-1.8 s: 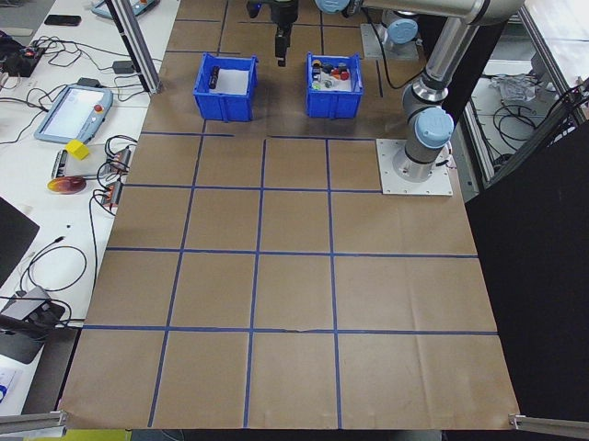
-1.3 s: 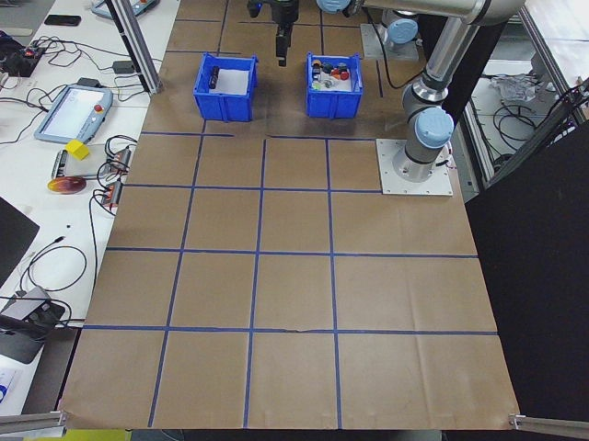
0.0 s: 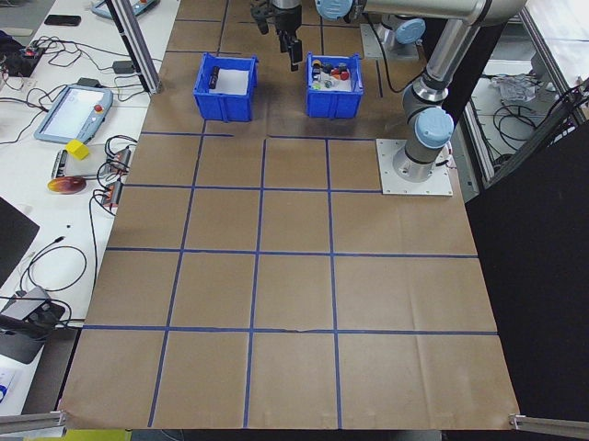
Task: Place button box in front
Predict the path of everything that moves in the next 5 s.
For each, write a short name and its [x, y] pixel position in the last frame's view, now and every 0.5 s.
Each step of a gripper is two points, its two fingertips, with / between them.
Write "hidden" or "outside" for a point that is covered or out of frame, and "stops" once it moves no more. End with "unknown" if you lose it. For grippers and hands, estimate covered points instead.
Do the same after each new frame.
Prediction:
blue bin with buttons: [333, 86] [333, 86] [333, 86] [333, 86] [333, 86] [333, 86] [333, 86] [330, 86] [321, 84] [313, 83] [279, 79]
blue bin with white liner: [225, 87] [225, 87] [225, 87] [225, 87] [225, 87] [218, 70] [209, 49] [210, 31] [231, 18] [252, 5] [259, 4]
left gripper: outside [237, 34]/[260, 40] [238, 48]/[258, 53] [239, 63]/[257, 68] [239, 79]/[256, 82] [234, 63]/[247, 65] [229, 40]/[236, 42] [225, 25]/[229, 26] outside outside outside
right gripper: [294, 71]/[283, 52] [317, 67]/[293, 57] [332, 69]/[308, 62] [347, 72]/[324, 67] [362, 75]/[340, 73] [363, 77]/[346, 75] [360, 79]/[350, 78] [357, 79]/[351, 78] [349, 77]/[344, 77] [342, 76]/[336, 75] [308, 71]/[302, 71]

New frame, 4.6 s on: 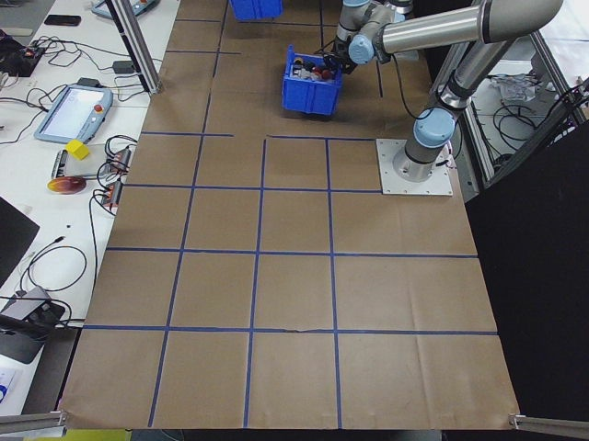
blue bin with buttons: [311, 83] [272, 78] [234, 74] [229, 77] [228, 80] stops
blue bin with white liner: [256, 3] [260, 4] [265, 5] [275, 4] [276, 5] [278, 7] [282, 11] [286, 16] [291, 22] [299, 33] [305, 46]
left gripper: outside outside outside outside outside outside outside outside outside [320, 17]/[324, 17] [325, 32]/[329, 32]
right gripper: [341, 75]/[335, 74] [300, 71]/[295, 70] [262, 66]/[256, 65] [257, 70]/[252, 69] [256, 72]/[246, 71] [259, 73]/[246, 70] [268, 69]/[259, 62] [278, 65]/[273, 54] [286, 63]/[285, 49] [288, 67]/[292, 52] [300, 68]/[303, 53]

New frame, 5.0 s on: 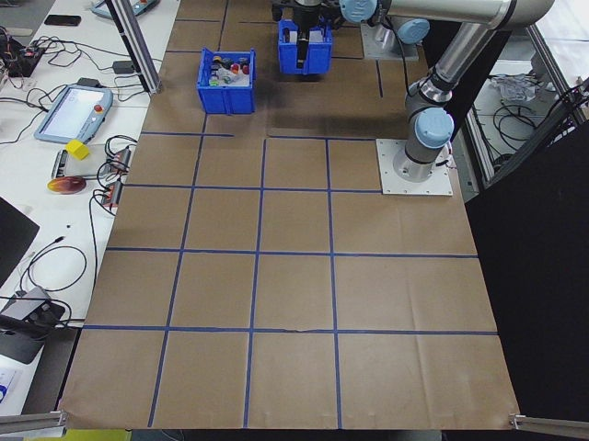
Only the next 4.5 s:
blue bin with white liner: [305, 46] [308, 59] [311, 72] [313, 75] stops
left gripper: [325, 32]/[329, 32] [328, 46]/[333, 46] [331, 59]/[336, 59] outside outside outside outside outside outside outside

